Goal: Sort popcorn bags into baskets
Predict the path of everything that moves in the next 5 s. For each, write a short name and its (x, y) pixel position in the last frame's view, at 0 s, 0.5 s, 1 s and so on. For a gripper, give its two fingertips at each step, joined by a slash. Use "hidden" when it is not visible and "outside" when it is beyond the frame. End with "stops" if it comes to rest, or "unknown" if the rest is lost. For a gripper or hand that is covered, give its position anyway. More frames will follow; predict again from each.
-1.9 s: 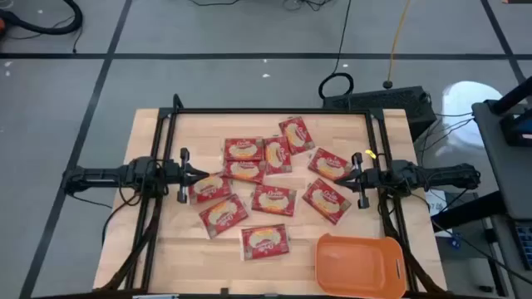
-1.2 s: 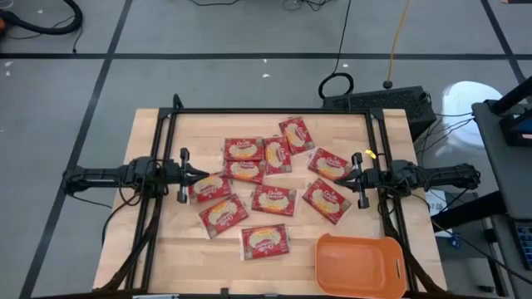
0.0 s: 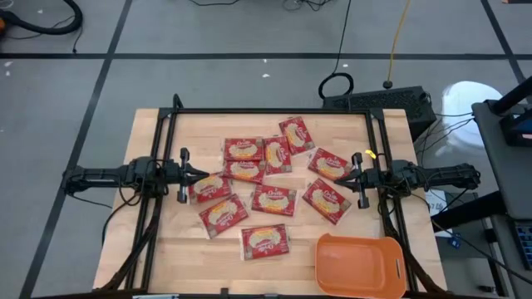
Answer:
robot's left gripper: (209, 175)/(209, 177) (209, 175)/(209, 177) (209, 175)/(209, 177) (209, 175)/(209, 177) (209, 175)/(209, 177) (208, 173)/(208, 174) (208, 173)/(208, 174) (208, 173)/(208, 174) (206, 168)/(206, 170) (203, 158)/(203, 160) (221, 173)/(221, 174)
robot's right gripper: (333, 184)/(333, 184) (333, 184)/(333, 184) (333, 184)/(333, 184) (333, 184)/(333, 184) (334, 182)/(334, 182) (336, 177)/(336, 177) (339, 161)/(339, 161) (318, 159)/(318, 159) (307, 168)/(307, 168) (309, 176)/(309, 176) (315, 191)/(315, 190)

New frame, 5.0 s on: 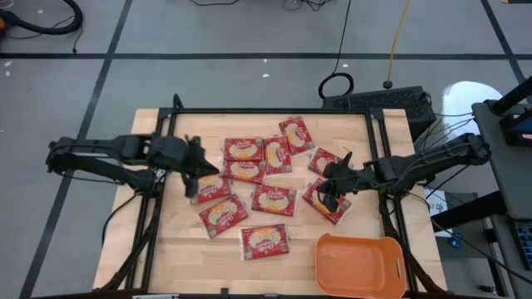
red popcorn bag: (327, 201) (327, 201) (326, 201) (323, 200) (320, 207) (307, 197) (294, 187) (289, 186) (287, 186) (284, 187) (266, 194)
robot's left gripper: (221, 173)/(221, 174) (243, 197)/(243, 198) (250, 200)/(250, 202) (252, 200)/(251, 201) (252, 198)/(252, 200) (253, 191)/(253, 193) (270, 186)/(271, 199) (275, 176)/(278, 192) (277, 188)/(277, 194) (270, 189)/(270, 191) (250, 196)/(249, 198)
robot's right gripper: (315, 191)/(315, 190) (337, 206)/(340, 200) (343, 209)/(348, 198) (343, 208)/(347, 201) (333, 202)/(333, 202) (312, 187)/(312, 187) (302, 177)/(302, 177) (300, 177)/(300, 177) (297, 178)/(297, 178) (297, 180)/(298, 179) (295, 192)/(298, 183)

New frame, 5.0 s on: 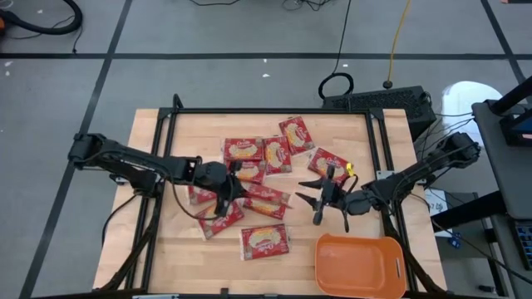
red popcorn bag: (266, 194) (257, 222) (260, 236) (263, 250) (266, 260) (267, 263) (260, 267) (252, 266) (250, 264) stops
robot's left gripper: (250, 196)/(249, 198) (248, 210)/(247, 212) (242, 227)/(240, 228) (247, 242)/(246, 243) (256, 244)/(254, 245) (254, 248)/(252, 249) (248, 251)/(246, 252) (239, 249)/(238, 250) (238, 242)/(237, 243) stops
robot's right gripper: (295, 192)/(298, 183) (273, 216)/(272, 208) (265, 225)/(261, 221) (267, 234)/(262, 232) (272, 247)/(267, 247) (277, 255)/(271, 254) (275, 258)/(268, 257) (274, 262)/(266, 260) (267, 265)/(262, 266) (266, 263)/(260, 265) (255, 259)/(250, 260)

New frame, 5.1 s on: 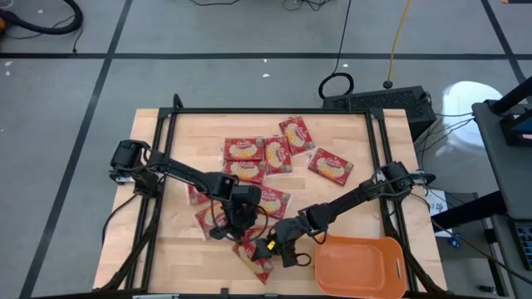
red popcorn bag: (253, 260) (252, 256) (253, 247) (261, 233) (269, 218) (268, 219) (268, 220) (269, 222) (270, 224) (292, 224) (319, 227)
robot's left gripper: (242, 243)/(240, 245) (250, 231)/(248, 236) (253, 203)/(249, 218) (243, 208)/(245, 221) (255, 211)/(263, 231) (270, 210)/(273, 217) (272, 219)/(273, 221) (275, 222)/(276, 224) (275, 222)/(277, 231) (262, 218)/(270, 239) (261, 223)/(267, 239)
robot's right gripper: (256, 258)/(251, 259) (254, 254)/(253, 254) (252, 243)/(251, 243) (265, 222)/(264, 220) (273, 214)/(273, 212) (275, 216)/(275, 214) (283, 223)/(283, 213) (282, 225)/(281, 218) (283, 222)/(283, 221) (304, 222)/(304, 221) (336, 220)/(336, 219)

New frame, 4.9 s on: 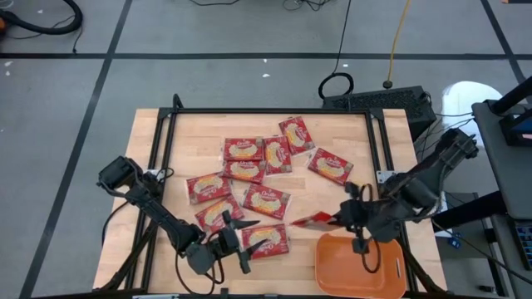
red popcorn bag: (315, 222) (334, 247) (349, 259) (359, 257) (361, 255) (358, 250) hidden hidden (357, 235) (357, 234) (354, 239)
orange plastic basket: (360, 266) (360, 266) (360, 266) (360, 266) (360, 266) (360, 266) (359, 264) (360, 260) (359, 256) (359, 251) (359, 249)
robot's left gripper: (261, 222)/(267, 240) (261, 221)/(268, 236) (263, 221)/(270, 235) (264, 220)/(270, 234) (264, 219)/(270, 233) (265, 220)/(271, 234) (264, 220)/(271, 234) (265, 218)/(271, 232) (267, 214)/(274, 227) (306, 228)/(309, 246) (319, 239)/(321, 255)
robot's right gripper: (328, 222)/(328, 222) (351, 248)/(351, 247) (366, 263)/(366, 262) (374, 262)/(375, 261) (373, 257)/(373, 256) (366, 252)/(366, 251) (369, 243)/(369, 242) (365, 237)/(365, 237) (358, 236)/(358, 235) stops

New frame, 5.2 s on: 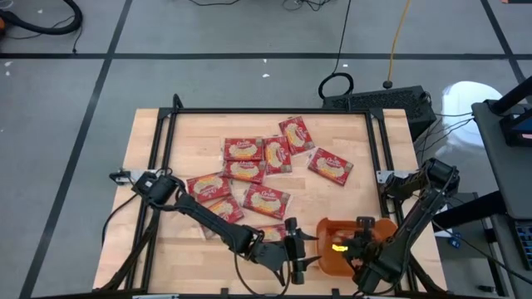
red popcorn bag: (352, 243) (351, 248) (350, 248) (350, 249) (339, 249) stops
orange plastic basket: (358, 248) (358, 252) (358, 251) (358, 252) (347, 253) stops
robot's left gripper: (319, 240)/(322, 257) (320, 240)/(322, 258) (319, 241)/(321, 258) (295, 241)/(300, 256) (291, 241)/(297, 256) (274, 212)/(282, 225) (267, 183)/(273, 196) (241, 197)/(248, 208) (221, 221)/(229, 231) (201, 242)/(209, 252) (201, 232)/(210, 242)
robot's right gripper: (354, 242)/(355, 237) (355, 253)/(355, 240) (351, 265)/(349, 251) (318, 255)/(318, 249) (305, 255)/(305, 251) (322, 230)/(321, 226) (320, 194)/(320, 190) (317, 203)/(317, 199) (306, 199)/(306, 195) (306, 211)/(305, 207) (307, 213)/(307, 209)

